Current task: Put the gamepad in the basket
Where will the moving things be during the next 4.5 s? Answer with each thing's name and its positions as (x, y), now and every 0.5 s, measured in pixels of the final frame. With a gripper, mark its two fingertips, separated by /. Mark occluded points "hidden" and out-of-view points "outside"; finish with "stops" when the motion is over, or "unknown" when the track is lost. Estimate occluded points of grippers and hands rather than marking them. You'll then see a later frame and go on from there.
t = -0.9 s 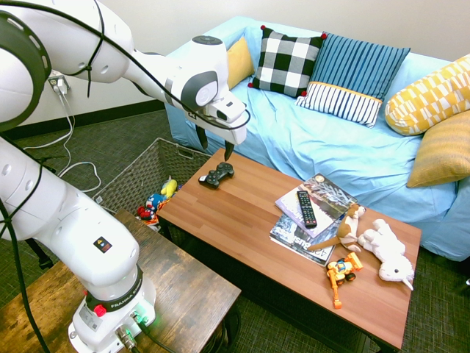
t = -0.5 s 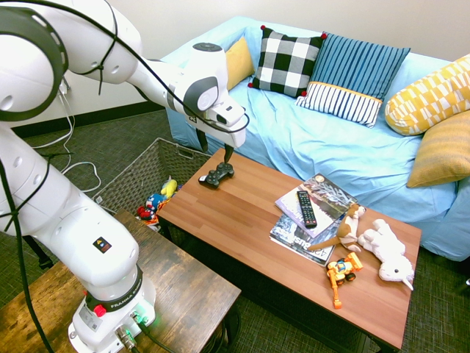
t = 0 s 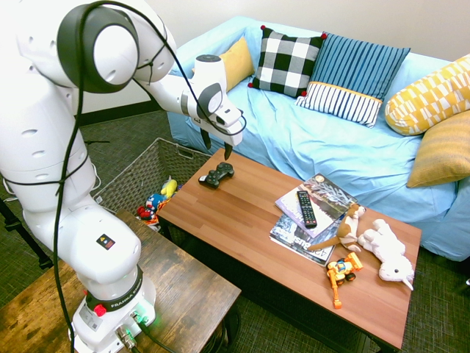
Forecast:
black gamepad: (217, 175) (217, 175) (217, 175) (217, 175) (216, 175) (215, 174) (213, 162) (183, 149) (161, 155) (153, 166)
gripper: (227, 157)/(211, 147) (224, 162)/(210, 153) (226, 172)/(213, 163) (229, 179)/(218, 169) (227, 179)/(216, 169) (225, 177)/(217, 170) (225, 167)/(217, 159) (193, 144)/(184, 139) (168, 159)/(159, 154) (162, 164)/(153, 160)

